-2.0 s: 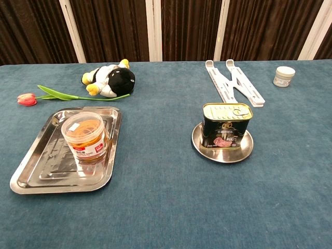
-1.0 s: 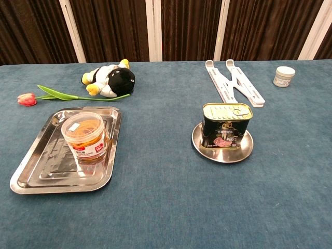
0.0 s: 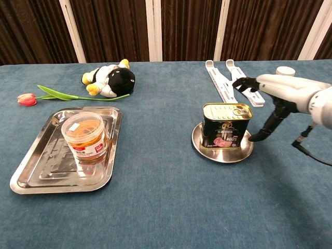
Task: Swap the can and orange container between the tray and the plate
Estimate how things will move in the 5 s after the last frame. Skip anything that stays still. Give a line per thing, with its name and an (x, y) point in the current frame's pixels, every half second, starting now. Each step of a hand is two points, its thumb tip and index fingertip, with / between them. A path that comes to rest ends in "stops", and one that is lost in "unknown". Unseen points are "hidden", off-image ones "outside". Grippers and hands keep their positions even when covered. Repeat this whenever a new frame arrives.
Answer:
black and gold luncheon meat can: (226, 126) (226, 126) (219, 122) (198, 114) (161, 108) (146, 115) (142, 122) stops
round steel plate: (223, 141) (223, 141) (220, 140) (215, 140) stops
left robot hand: outside outside outside outside outside outside outside outside outside (45, 141)/(68, 91) (68, 149)/(91, 104)
right robot hand: (250, 139)/(233, 85) (235, 135)/(224, 91) (223, 130)/(215, 100) (199, 122)/(198, 91) (160, 118)/(161, 86) (150, 123)/(146, 89) (160, 131)/(149, 80) (200, 119)/(184, 64) outside outside outside

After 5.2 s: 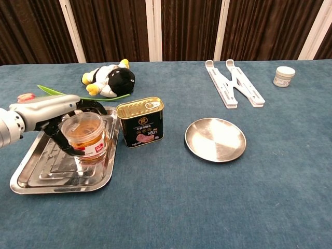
black and gold luncheon meat can: (142, 122) (142, 122) (142, 122) (145, 120) (146, 119) (146, 119) (146, 119) (146, 119) (147, 119) (145, 111) (121, 104)
clear container of orange rubber bands: (86, 136) (88, 128) (108, 137) (133, 151) (139, 159) (138, 162) stops
left robot hand: (83, 154)/(106, 113) (88, 144)/(108, 110) (104, 158)/(132, 116) (130, 171)/(155, 132) (132, 177)/(162, 134) (133, 148)/(160, 101) (141, 98)/(156, 48) (136, 115)/(146, 73) (140, 127)/(148, 92) (141, 121)/(147, 89) (116, 113)/(124, 81)

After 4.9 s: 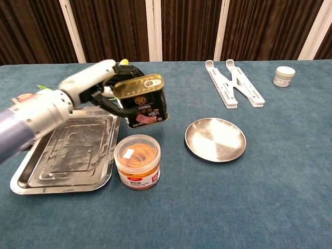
black and gold luncheon meat can: (142, 101) (62, 113) (54, 128) (63, 132) stops
clear container of orange rubber bands: (138, 162) (138, 162) (138, 162) (138, 162) (138, 162) (138, 162) (138, 162) (138, 162) (138, 163) (150, 155) (195, 131)
left robot hand: (137, 110)/(145, 78) (56, 123)/(68, 90) (47, 136)/(59, 104) (63, 147)/(81, 108) outside outside outside outside outside outside outside
right robot hand: outside outside outside outside outside (257, 164)/(223, 99) (210, 174)/(180, 110) (173, 179)/(146, 119) (154, 181)/(134, 133) (161, 172)/(146, 127) (205, 147)/(192, 107)

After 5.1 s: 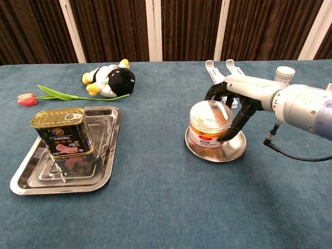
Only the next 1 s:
clear container of orange rubber bands: (210, 124) (219, 131) (219, 131)
right robot hand: (219, 140)/(206, 101) (234, 146)/(215, 96) (306, 113)/(284, 54)

